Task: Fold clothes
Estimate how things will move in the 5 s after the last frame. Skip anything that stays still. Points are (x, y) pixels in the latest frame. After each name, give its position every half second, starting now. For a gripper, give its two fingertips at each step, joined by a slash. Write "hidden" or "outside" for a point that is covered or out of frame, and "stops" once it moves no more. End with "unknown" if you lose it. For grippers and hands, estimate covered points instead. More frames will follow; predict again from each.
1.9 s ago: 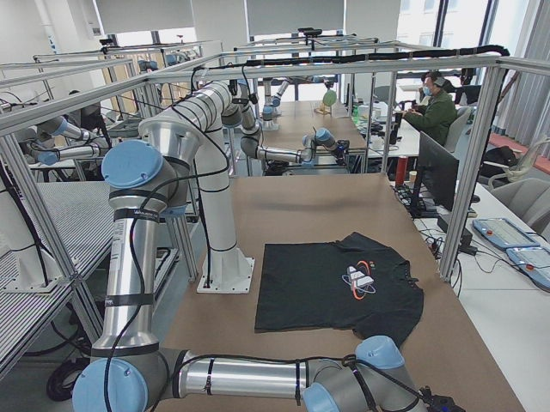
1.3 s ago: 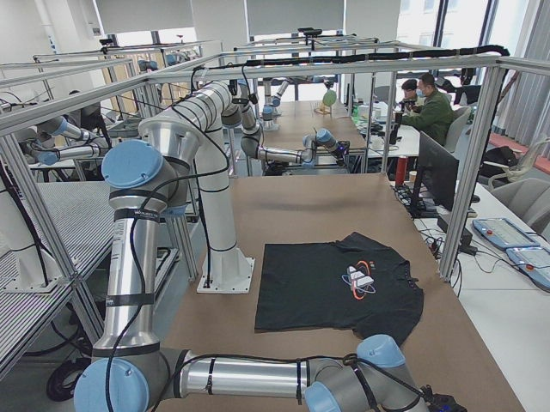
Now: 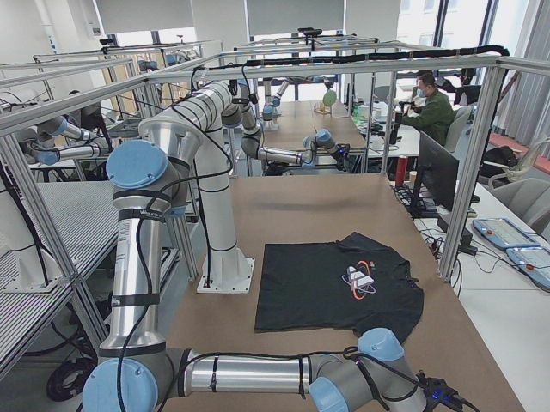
left gripper: (346, 173)/(349, 171) (348, 183)/(352, 181) (352, 200)/(356, 198) (359, 213)/(363, 212) (366, 220)/(369, 218) (368, 222)/(372, 220) stops
right gripper: outside outside (438, 401)/(445, 395) (422, 381)/(428, 376) (404, 361)/(410, 356) (399, 361)/(405, 356) (395, 363)/(401, 358) (392, 363)/(397, 359) (391, 352)/(395, 349) (390, 332)/(394, 329) (389, 312)/(392, 310)

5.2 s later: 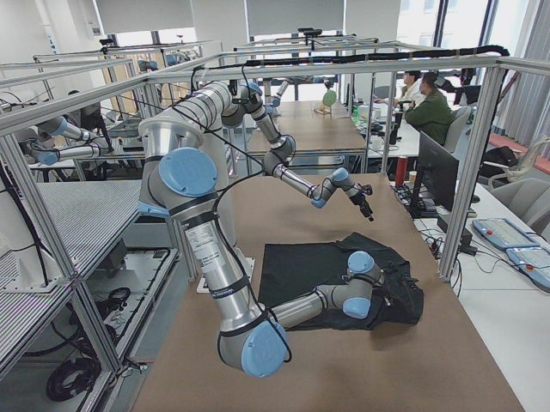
left gripper: (370, 221)/(374, 220) (372, 222)/(375, 220) (372, 223)/(376, 221) (366, 228)/(371, 225) (360, 233)/(367, 229) (354, 237)/(362, 231) (351, 236)/(359, 230) (351, 235)/(357, 231) (354, 234)/(357, 233) (356, 231)/(359, 230) (358, 228)/(361, 227)
right gripper: (388, 306)/(392, 303) (383, 295)/(386, 293) (377, 286)/(381, 283) (378, 288)/(382, 285) (379, 290)/(383, 288) (379, 292)/(383, 289) stops

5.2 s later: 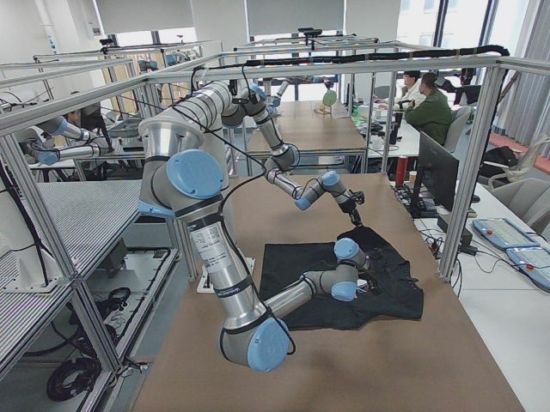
left gripper: (359, 227)/(362, 226) (364, 234)/(366, 233) (368, 241)/(371, 239) (370, 246)/(373, 244) (355, 236)/(359, 234) (341, 235)/(344, 234) (329, 235)/(332, 234) (318, 234)/(321, 233) (308, 233)/(311, 232) stops
right gripper: (376, 294)/(380, 292) (375, 296)/(379, 292) (373, 297)/(379, 293) (371, 298)/(377, 293) (357, 295)/(363, 292) (336, 311)/(344, 308) (313, 321)/(321, 319) (291, 326)/(299, 324) (270, 331)/(278, 329) (266, 331)/(273, 329) (261, 331)/(267, 329)

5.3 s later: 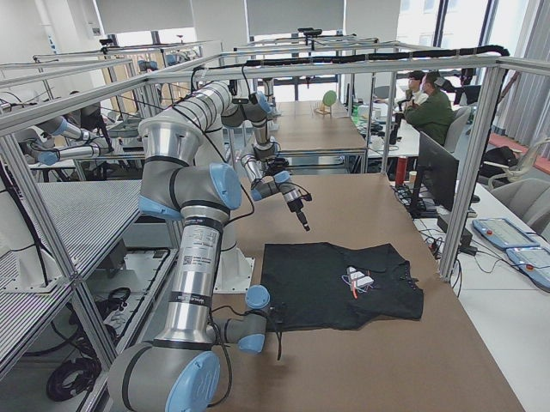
left gripper: (306, 231)/(309, 230) (304, 231)/(308, 230) (302, 231)/(306, 230) (293, 235)/(297, 234) (284, 238)/(287, 238) (277, 241)/(281, 240) (271, 243)/(274, 242) stops

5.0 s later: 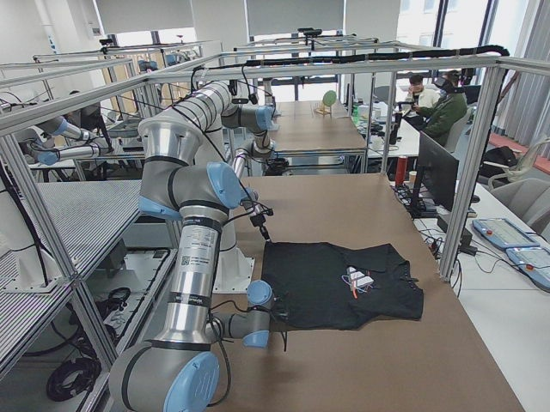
black printed T-shirt: (337, 285) (335, 282) (318, 284) (304, 287) (313, 288) (322, 289) (329, 290) (334, 289) (337, 288) (340, 288) (342, 289)
left gripper: (268, 243)/(271, 242) (266, 233)/(269, 232) (259, 226)/(262, 225) (255, 219)/(257, 218) (264, 220)/(267, 219) (276, 222)/(279, 221) (301, 228)/(303, 227) (313, 221)/(315, 220) (323, 224)/(325, 223) (332, 229)/(335, 227) (340, 233)/(342, 231)
right gripper: (265, 324)/(268, 322) (263, 308)/(267, 306) (252, 305)/(256, 303) (246, 303)/(249, 301) (274, 309)/(277, 307) (301, 314)/(304, 312) (321, 312)/(325, 311) (336, 305)/(339, 304) (351, 307)/(354, 306) (367, 312)/(370, 310) (377, 314)/(381, 313)

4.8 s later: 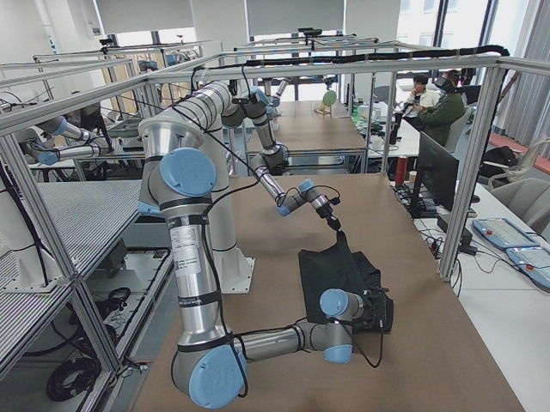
black printed T-shirt: (342, 288) (343, 289) (344, 289) (345, 290) (346, 290) (347, 291) (347, 292) (348, 293) (349, 295) (350, 298) (351, 300)
left gripper: (338, 232)/(340, 230) (343, 235)/(345, 234) (347, 235)/(350, 234) (350, 234)/(352, 233) (351, 234)/(354, 233) (352, 234)/(355, 232) (353, 233)/(355, 231) (353, 233)/(356, 231) (354, 233)/(359, 232) (355, 235)/(362, 233) (356, 235)/(364, 233)
right gripper: (376, 314)/(380, 312) (378, 315)/(382, 313) (378, 320)/(382, 318) (378, 325)/(382, 323) (378, 328)/(382, 327) (377, 332)/(381, 330) (378, 330)/(382, 327) (378, 325)/(384, 322) (371, 330)/(378, 327) (363, 337)/(370, 334) (357, 342)/(365, 339)

